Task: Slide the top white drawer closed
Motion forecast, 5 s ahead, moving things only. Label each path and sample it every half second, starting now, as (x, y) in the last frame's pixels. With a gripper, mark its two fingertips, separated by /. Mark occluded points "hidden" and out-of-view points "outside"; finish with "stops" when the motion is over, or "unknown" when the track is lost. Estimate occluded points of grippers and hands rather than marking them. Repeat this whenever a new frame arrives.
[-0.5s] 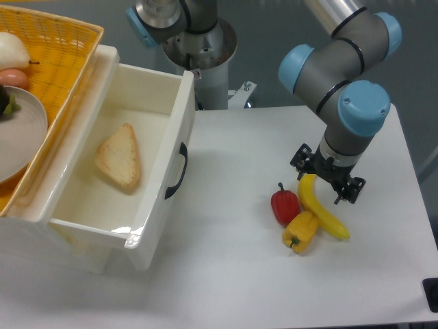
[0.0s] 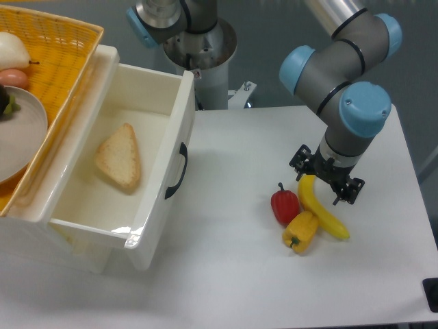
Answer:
white drawer with black handle: (125, 162) (125, 162) (125, 162) (125, 162) (125, 162) (125, 162) (125, 162) (122, 161) (116, 160) (108, 158) (99, 156)
triangular slice of bread: (120, 158) (120, 158) (120, 158) (120, 158) (120, 158) (120, 158) (120, 158) (118, 158) (112, 157) (105, 155) (96, 153)
gripper: (335, 200)/(301, 178) (327, 193)/(290, 175) (300, 178)/(264, 169) (248, 180)/(237, 178) (221, 184)/(217, 183) (199, 183)/(196, 182) (194, 179)/(191, 178) (187, 176)/(184, 175) (180, 174)/(177, 172) (173, 172)/(169, 171) (164, 171)/(160, 169)

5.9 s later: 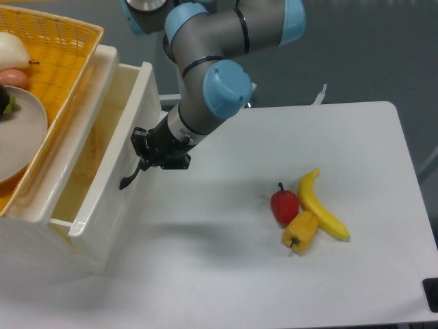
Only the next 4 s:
white drawer with black handle: (81, 152) (72, 151) (64, 149) (59, 148) stops
gripper: (145, 167)/(141, 165) (137, 166)/(132, 164) (128, 165)/(123, 162) (123, 164)/(118, 162) (122, 165)/(116, 162) (171, 173)/(154, 166) (271, 171)/(232, 159) (358, 158)/(319, 143) (405, 157)/(371, 137)

